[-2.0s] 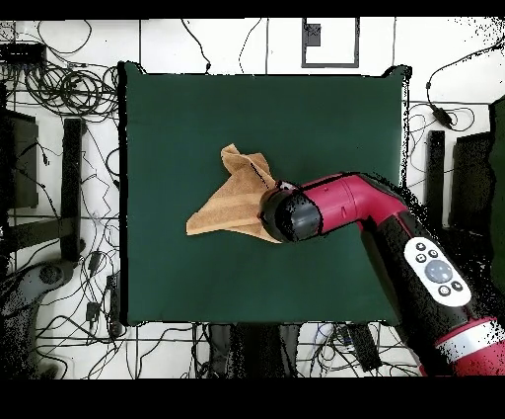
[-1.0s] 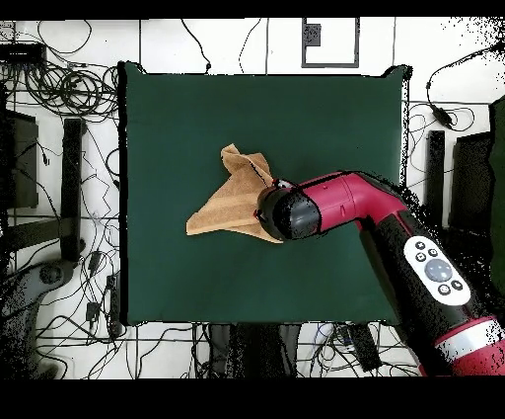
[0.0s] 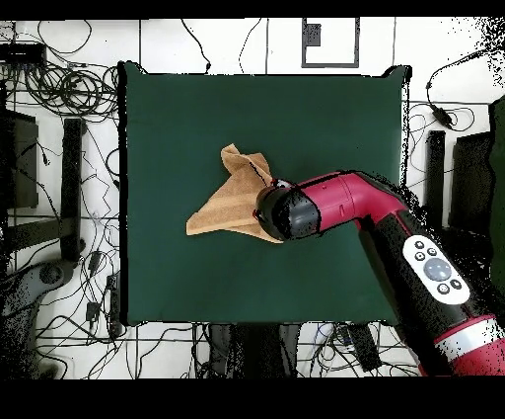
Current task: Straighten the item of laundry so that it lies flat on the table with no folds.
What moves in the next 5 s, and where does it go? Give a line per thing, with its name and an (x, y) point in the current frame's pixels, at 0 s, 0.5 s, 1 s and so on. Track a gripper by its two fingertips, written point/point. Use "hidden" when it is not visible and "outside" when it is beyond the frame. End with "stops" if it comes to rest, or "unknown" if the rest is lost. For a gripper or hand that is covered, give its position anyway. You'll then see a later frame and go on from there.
gripper: (267, 205)/(275, 191) (268, 203)/(274, 193) (272, 197)/(272, 197) (277, 197)/(277, 197) (271, 203)/(280, 190) (268, 201)/(276, 187) (267, 201)/(276, 187) (265, 204)/(274, 191) (264, 204)/(276, 192) (274, 205)/(290, 199) (296, 206)/(313, 207)

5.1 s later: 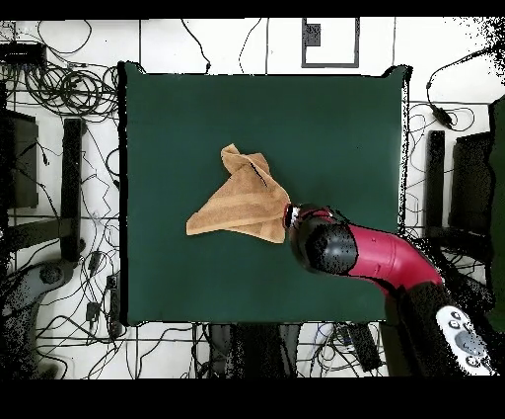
gripper: (298, 207)/(314, 209) (301, 217)/(316, 224) (298, 225)/(313, 234) (298, 227)/(312, 235) (292, 227)/(306, 235) (282, 239)/(297, 247) (281, 246)/(295, 253) (277, 229)/(292, 237) (277, 205)/(292, 213) (286, 189)/(301, 198) (291, 181)/(306, 190)

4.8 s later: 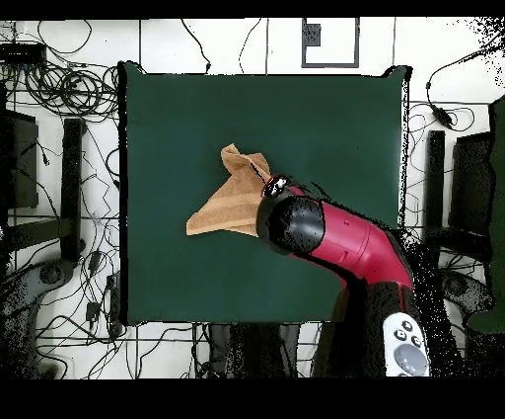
gripper: (289, 184)/(304, 194) (294, 175)/(310, 184) (301, 177)/(316, 187) (303, 177)/(316, 186) (284, 181)/(297, 190) (266, 176)/(280, 185) (266, 174)/(279, 183) (267, 174)/(280, 184) (273, 179)/(287, 188) (278, 191)/(290, 201) (277, 200)/(290, 209)

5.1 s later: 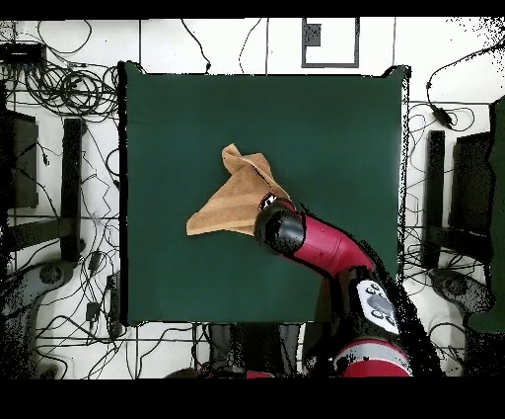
gripper: (280, 202)/(293, 210) (295, 213)/(308, 222) (298, 221)/(311, 230) (298, 221)/(310, 230) (296, 217)/(308, 226) (289, 212)/(302, 220) (288, 209)/(301, 217) (286, 210)/(299, 218) (280, 217)/(293, 225) stops

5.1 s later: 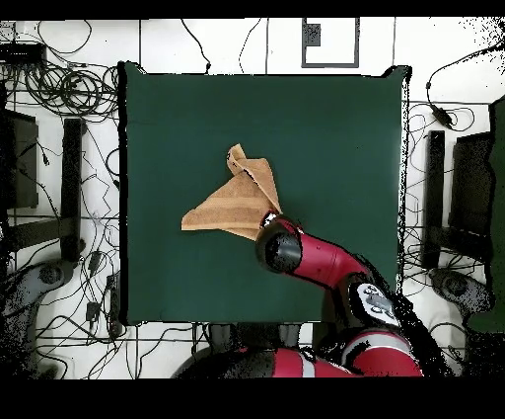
gripper: (280, 216)/(292, 223) (286, 220)/(287, 220) (286, 220)/(286, 220) (287, 218)/(287, 218) (293, 208)/(293, 208) (294, 204)/(294, 204) (275, 209)/(275, 209) (252, 220)/(252, 220) (231, 229)/(231, 229) (209, 229)/(209, 229) (201, 227)/(201, 227)

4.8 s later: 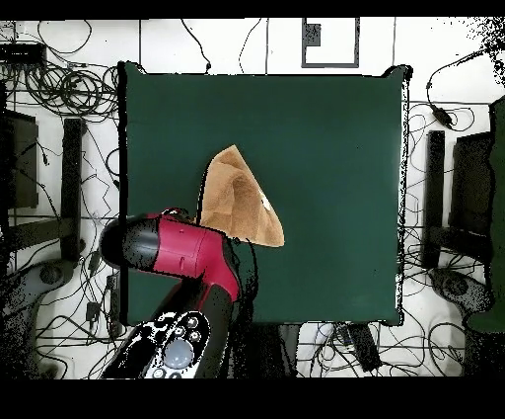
tan towel: (234, 204) (233, 205) (231, 205) (229, 205) (226, 204) (222, 201) (217, 198) (216, 195) (215, 194) (215, 191) (215, 189)
gripper: (203, 228)/(203, 228) (201, 228)/(201, 228) (199, 232)/(199, 232) (197, 221)/(197, 221) (186, 208)/(186, 208) (177, 185)/(177, 185) (176, 168)/(176, 168) (177, 155)/(177, 155) (174, 142)/(174, 142) (180, 133)/(180, 133) (184, 129)/(184, 129)

